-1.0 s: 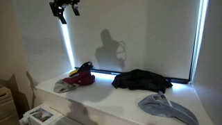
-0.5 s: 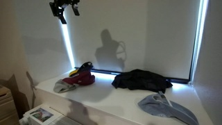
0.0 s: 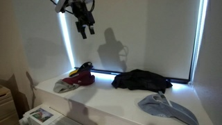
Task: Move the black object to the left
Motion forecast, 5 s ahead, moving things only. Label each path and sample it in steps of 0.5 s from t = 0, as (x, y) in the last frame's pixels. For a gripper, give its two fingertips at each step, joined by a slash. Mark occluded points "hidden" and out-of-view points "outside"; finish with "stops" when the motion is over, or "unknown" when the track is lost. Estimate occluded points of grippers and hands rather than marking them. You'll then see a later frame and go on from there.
black garment: (142, 81) (142, 81) (142, 81) (142, 81) (142, 81) (142, 81) (142, 81) (142, 81) (141, 77) (132, 67) (116, 66)
gripper: (94, 34)/(86, 39) (112, 59)/(108, 60) (110, 62)/(107, 62) (116, 69)/(116, 65) (124, 75)/(126, 70) (121, 82)/(124, 77) (121, 87)/(124, 83) (123, 86)/(124, 84) (126, 70)/(126, 70) (125, 41)/(125, 41) (105, 40)/(105, 40)

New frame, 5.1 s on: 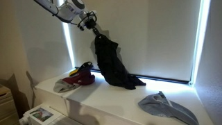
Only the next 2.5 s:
black garment: (114, 66) (104, 72) (94, 70) (85, 61) (82, 60) (82, 75)
gripper: (102, 41)/(102, 41) (87, 52)/(87, 52) (80, 49)/(80, 49) (78, 29)/(78, 29) (73, 29)/(73, 29) (79, 38)/(76, 38)

